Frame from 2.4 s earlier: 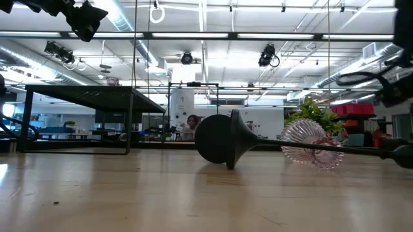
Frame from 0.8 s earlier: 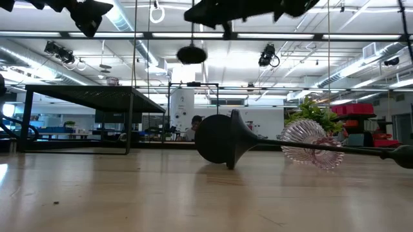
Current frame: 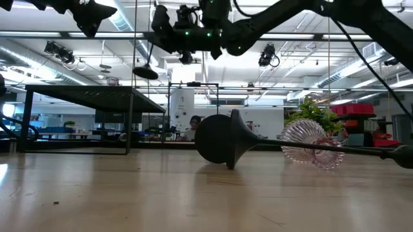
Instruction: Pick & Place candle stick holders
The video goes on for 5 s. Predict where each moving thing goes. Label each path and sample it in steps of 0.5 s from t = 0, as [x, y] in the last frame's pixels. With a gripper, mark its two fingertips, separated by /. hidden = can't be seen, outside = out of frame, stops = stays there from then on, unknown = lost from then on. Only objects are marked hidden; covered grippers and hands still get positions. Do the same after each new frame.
black candlestick holder: [152, 46] [152, 55] [152, 64] [153, 67] [155, 70] [155, 72] [155, 75] [155, 76] [153, 76] [149, 75] [149, 75]
robot's left gripper: [116, 10]/outside [119, 5]/outside [120, 3]/outside stops
robot's right gripper: [148, 37]/[148, 37] [158, 55]/[158, 55] [149, 57]/[150, 57] [150, 65]/[150, 65] [151, 63]/[151, 64] [151, 61]/[151, 61] [151, 70]/[151, 70] [151, 72]/[151, 72] [150, 70]/[151, 71] [147, 68]/[152, 72] [145, 71]/[152, 76]

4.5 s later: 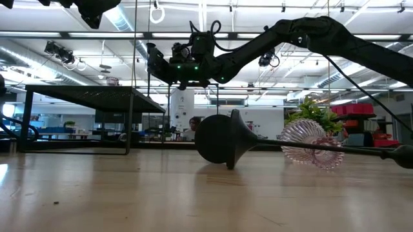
robot's left gripper: [121, 0]/outside [121, 0]/outside [121, 0]/outside outside [120, 0]/outside outside stops
robot's right gripper: [147, 68]/[152, 72] [145, 71]/[152, 76] [143, 69]/[152, 76] [142, 70]/[151, 77] [140, 69]/[149, 74] [146, 69]/[156, 73] [158, 73]/[166, 77] [245, 78]/[246, 88] [317, 126]/[310, 124] [385, 133]/[366, 123] [373, 135]/[358, 124]

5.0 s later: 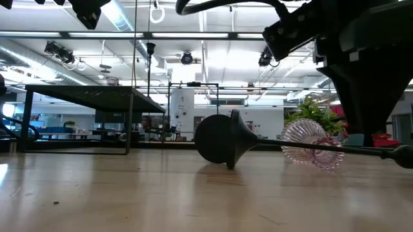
black candlestick holder: [316, 146] [316, 146] [316, 146] [301, 87] [287, 27] [240, 10] [210, 13] [190, 27] [164, 5] [151, 23] [145, 18]
robot's left gripper: outside outside outside outside outside outside [124, 7]/outside [133, 1]/[129, 12] [141, 7]/[135, 30] [143, 4]/[138, 28] [151, 15]/[144, 36]
robot's right gripper: [373, 135]/[358, 124] [395, 164]/[377, 148] [379, 165]/[368, 153] [392, 150]/[392, 150] [333, 39]/[333, 39] [229, 17]/[229, 17] [215, 21]/[215, 21] [209, 44]/[209, 44] [173, 10]/[173, 10] [159, 33]/[159, 33] [153, 24]/[153, 24]

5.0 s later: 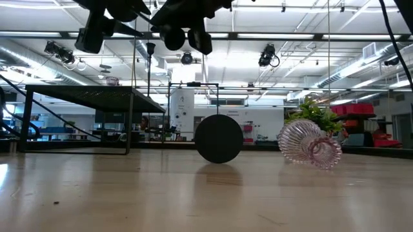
black candlestick holder: [145, 18] [139, 17] [138, 11] [139, 11] [121, 9] [98, 9] [79, 14] [72, 19] [70, 18] [71, 21] [71, 25]
robot's left gripper: [151, 15]/[144, 36] [147, 27]/[147, 28] [144, 24]/[144, 24] [144, 25]/[144, 25] [132, 21]/[132, 21] [114, 31]/[114, 31] [97, 30]/[97, 30] [92, 33]/[92, 33] [90, 32]/[90, 32] [90, 37]/[90, 37] [84, 44]/[84, 44]
robot's right gripper: [153, 24]/[153, 24] [155, 21]/[155, 21] [157, 4]/[158, 11] [169, 2]/[171, 11] outside/[197, 6] [208, 28]/[211, 32] [204, 47]/[207, 51] [191, 45]/[194, 50] [184, 37]/[187, 42] [185, 39]/[188, 44] [185, 40]/[188, 45]

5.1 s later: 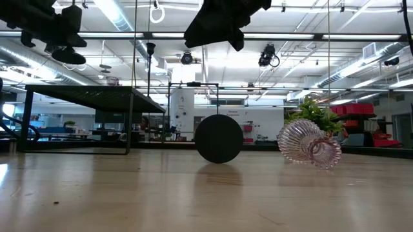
black candlestick holder: [72, 26] [72, 22] [72, 22] [72, 25] [72, 30] [72, 34] [99, 15] [120, 15] [125, 37] [133, 53] [140, 62]
robot's left gripper: [87, 44]/[87, 44] [90, 36]/[90, 36] [91, 36]/[91, 36] [91, 40]/[91, 40] [91, 53]/[91, 53] [92, 51]/[92, 51] [104, 55]/[104, 55] [142, 40]/[142, 40] [142, 54]/[142, 54] [148, 70]/[148, 70] [153, 81]/[153, 81]
robot's right gripper: [185, 40]/[188, 45] [185, 41]/[187, 45] [183, 38]/[186, 43] [183, 38]/[185, 43] [184, 40]/[186, 44] [183, 42]/[185, 46] [182, 41]/[184, 45] [181, 37]/[183, 42] [178, 32]/[179, 37] stops

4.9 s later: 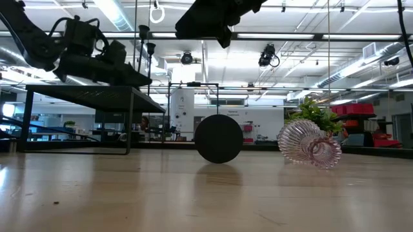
black candlestick holder: [140, 62] [140, 62] [138, 61] [134, 59] [129, 56] [127, 58] [132, 59] [134, 59] [135, 60] stops
robot's left gripper: [153, 81]/[153, 81] [153, 82]/[153, 82] [153, 82]/[153, 82] [143, 77]/[143, 75] [129, 65]/[129, 62] [129, 67]/[130, 64] [137, 59]/[138, 58] [138, 56]/[139, 56] [142, 61]/[143, 60] [146, 61]/[147, 60] [145, 60]/[147, 56]
robot's right gripper: [176, 30]/[178, 35] [176, 30]/[178, 35] [176, 30]/[178, 35] [180, 36]/[182, 41] [207, 85]/[210, 88] [199, 111]/[204, 114] [197, 110]/[201, 112] stops

